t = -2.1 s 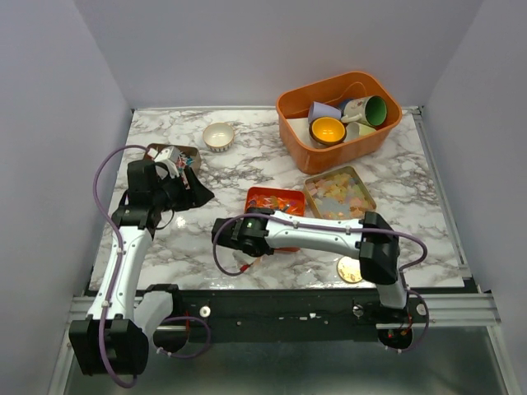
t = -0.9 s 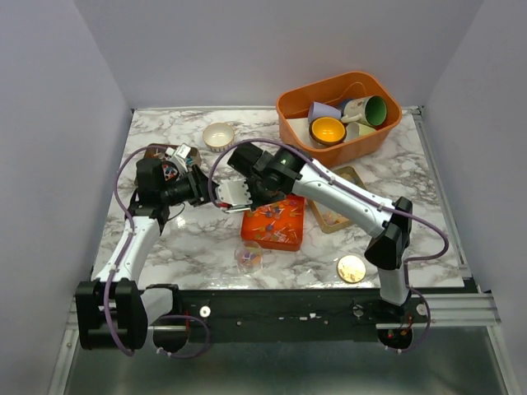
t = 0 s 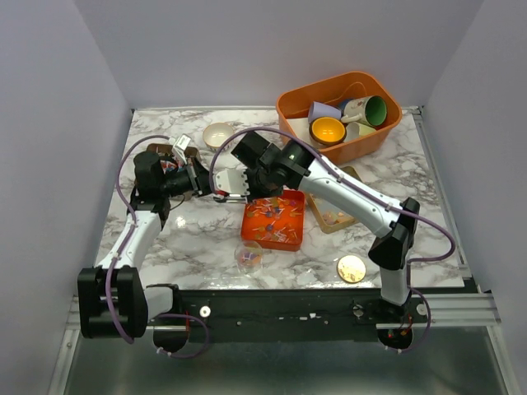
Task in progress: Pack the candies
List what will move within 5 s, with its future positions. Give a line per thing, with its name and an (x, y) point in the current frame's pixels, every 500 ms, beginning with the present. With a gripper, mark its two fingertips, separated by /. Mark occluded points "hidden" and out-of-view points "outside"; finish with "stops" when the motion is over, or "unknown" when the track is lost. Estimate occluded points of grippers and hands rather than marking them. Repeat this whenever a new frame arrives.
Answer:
shiny metal scoop: (244, 197) (242, 193) (245, 189) (245, 189) (245, 188) (250, 189) (266, 196) (281, 203) (287, 199) (288, 196) (280, 196)
robot's left gripper: (231, 183)/(232, 183) (233, 186)/(233, 186) (235, 190)/(235, 190) (235, 190)/(235, 190) (235, 188)/(235, 188) (235, 188)/(235, 188) (225, 191)/(230, 187) (217, 207)/(224, 202) (216, 213)/(224, 208) (216, 215)/(224, 210) (237, 228)/(237, 228)
robot's right gripper: (264, 189)/(264, 189) (260, 183)/(260, 183) (268, 172)/(268, 164) (264, 190)/(262, 182) (261, 190)/(260, 182) (262, 188)/(261, 184) (281, 192)/(281, 190) (298, 202)/(299, 199) (311, 198)/(311, 195) (308, 189)/(308, 187) (299, 187)/(299, 185)

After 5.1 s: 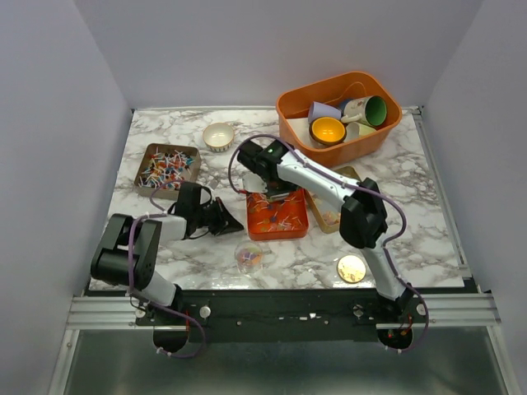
red candy tin: (277, 213) (279, 212) (277, 211) (271, 210) (266, 208) stops
shiny metal scoop: (278, 196) (270, 199) (263, 203) (261, 207) (262, 203) (265, 200) (267, 237) (265, 245) (260, 249) hidden (317, 168)
robot's left gripper: (243, 226)/(243, 226) (249, 215)/(249, 215) (249, 212)/(249, 212) (238, 208)/(238, 208) (223, 205)/(223, 205) (211, 195)/(221, 194) (188, 196)/(210, 195) (178, 194)/(202, 194) (178, 191)/(201, 190) (213, 171)/(233, 182) (235, 173)/(248, 186)
robot's right gripper: (298, 187)/(298, 185) (287, 193)/(286, 191) (286, 199)/(285, 197) (279, 205)/(279, 203) (277, 210)/(277, 208) (287, 195)/(286, 192) (297, 219)/(296, 217) (292, 224)/(291, 222) (290, 216)/(289, 214) (329, 186)/(329, 184) (348, 166)/(349, 163)

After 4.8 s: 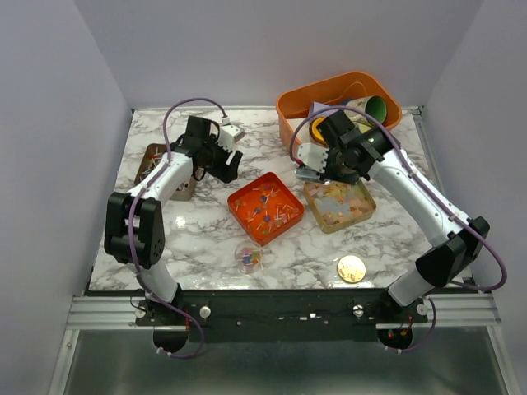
red candy tin: (266, 208) (266, 208) (264, 194) (263, 180) (262, 174) (262, 174) (262, 174) (262, 174) (262, 174) (267, 167) (264, 159)
metal tin of lollipops: (168, 171) (168, 171) (168, 171) (168, 171) (168, 171) (168, 171) (168, 180) (180, 209) (205, 214) (229, 220) (244, 214)
shiny metal scoop: (315, 177) (319, 154) (319, 154) (319, 155) (318, 153) (317, 150) stops
robot's left gripper: (222, 166)/(237, 177) (241, 182)/(249, 190) (244, 181)/(244, 181) (237, 172)/(237, 172) (211, 165)/(229, 167) (184, 168)/(196, 171) (187, 194)/(188, 194) (182, 237)/(182, 237) (193, 244)/(193, 244) (210, 248)/(210, 248) (227, 240)/(227, 240)
robot's right gripper: (345, 178)/(346, 175) (346, 161)/(347, 159) (345, 162)/(346, 159) (345, 162)/(345, 160) (344, 160)/(345, 157) (343, 157)/(343, 155) (342, 157)/(343, 155) (338, 154)/(339, 152) stops

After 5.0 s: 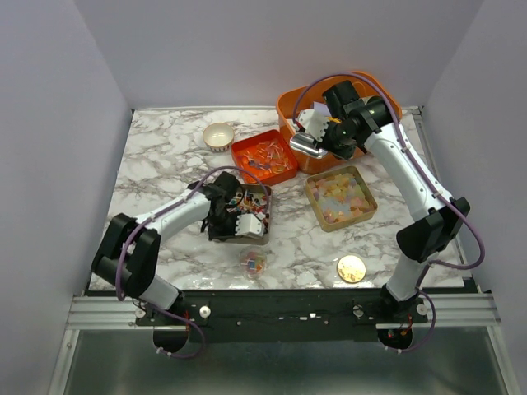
metal tin of lollipops: (243, 214) (251, 213) (251, 213) (252, 213) (254, 212) (257, 212) (258, 211) (258, 211) (258, 211) (267, 211) (266, 212)
shiny metal scoop: (313, 148) (312, 155) (297, 161) (272, 171) hidden hidden hidden hidden hidden hidden hidden
robot's left gripper: (225, 241)/(225, 241) (242, 213)/(242, 231) (222, 160)/(237, 167) (210, 172)/(210, 172) (208, 217)/(208, 217) (213, 231)/(213, 231) (212, 233)/(212, 233) (217, 239)/(217, 239) (216, 238)/(216, 238) (216, 237)/(216, 237) (222, 238)/(222, 238)
robot's right gripper: (338, 156)/(339, 154) (340, 165)/(341, 162) (321, 162)/(321, 159) (297, 157)/(295, 155) (294, 161)/(291, 160) (285, 161)/(283, 160) (269, 178)/(267, 178) (273, 189)/(271, 188) (297, 176)/(295, 175) (299, 182)/(297, 181) (282, 187)/(281, 185)

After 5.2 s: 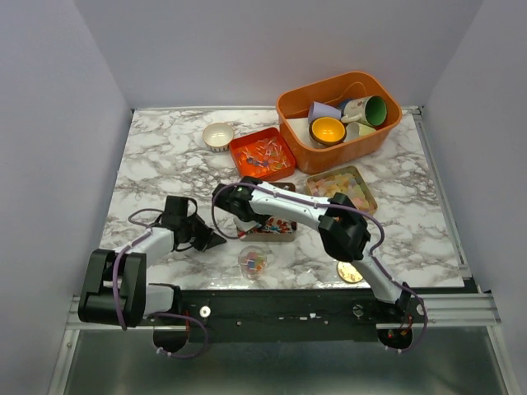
metal tin of lollipops: (266, 212) (265, 222) (267, 230) stops
small clear jar: (253, 262) (252, 263) (251, 271) (249, 278) stops
shiny metal scoop: hidden (254, 234) (250, 237) (248, 221) (254, 216) (272, 223) hidden hidden hidden (292, 174) (310, 157)
small red lollipop: hidden hidden hidden hidden (222, 205) (215, 204) (214, 204) (213, 204) (210, 205) hidden (212, 205)
robot's left gripper: (225, 239)/(225, 239) (234, 231)/(234, 231) (238, 221)/(238, 221) (229, 204)/(229, 204) (210, 192)/(210, 192) (200, 200)/(200, 200) (191, 199)/(191, 199) (185, 205)/(185, 205) (197, 197)/(206, 192) (227, 201)/(237, 207) (234, 195)/(243, 201)
robot's right gripper: (284, 194)/(282, 193) (275, 209)/(273, 207) (270, 223)/(268, 222) (273, 207)/(272, 205) (277, 195)/(275, 193) (298, 206)/(296, 204) (294, 223)/(292, 221) (281, 223)/(278, 221) (284, 209)/(282, 207) (328, 170)/(328, 167) (339, 166)/(340, 164)

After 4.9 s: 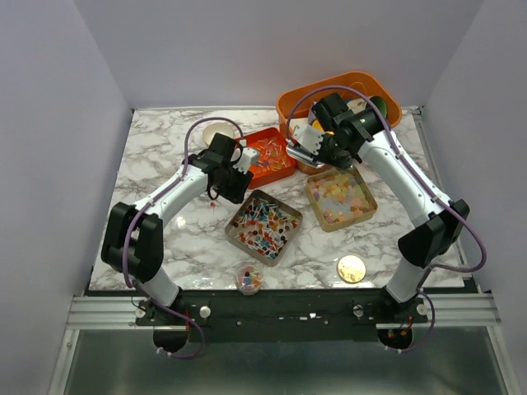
metal tin of lollipops: (263, 228) (263, 228) (267, 224) (273, 216) (279, 215) stops
shiny metal scoop: (310, 158) (310, 155) (309, 155) (309, 155) (308, 158) (300, 168) (298, 170) (296, 173) (294, 175) stops
robot's left gripper: (233, 195)/(242, 201) (237, 207)/(242, 211) (241, 212)/(241, 212) (249, 210)/(249, 210) (243, 189)/(259, 185) (267, 152)/(274, 152) (273, 156)/(277, 156) (279, 159)/(279, 159) (276, 171)/(276, 171) stops
robot's right gripper: (339, 167)/(340, 165) (337, 166)/(338, 163) (337, 166)/(338, 164) (338, 166)/(338, 164) (339, 167)/(339, 164) (328, 167)/(328, 165) (321, 164)/(321, 162) (320, 173)/(320, 165) (325, 191)/(326, 172) (313, 188)/(314, 174) (313, 186)/(313, 177)

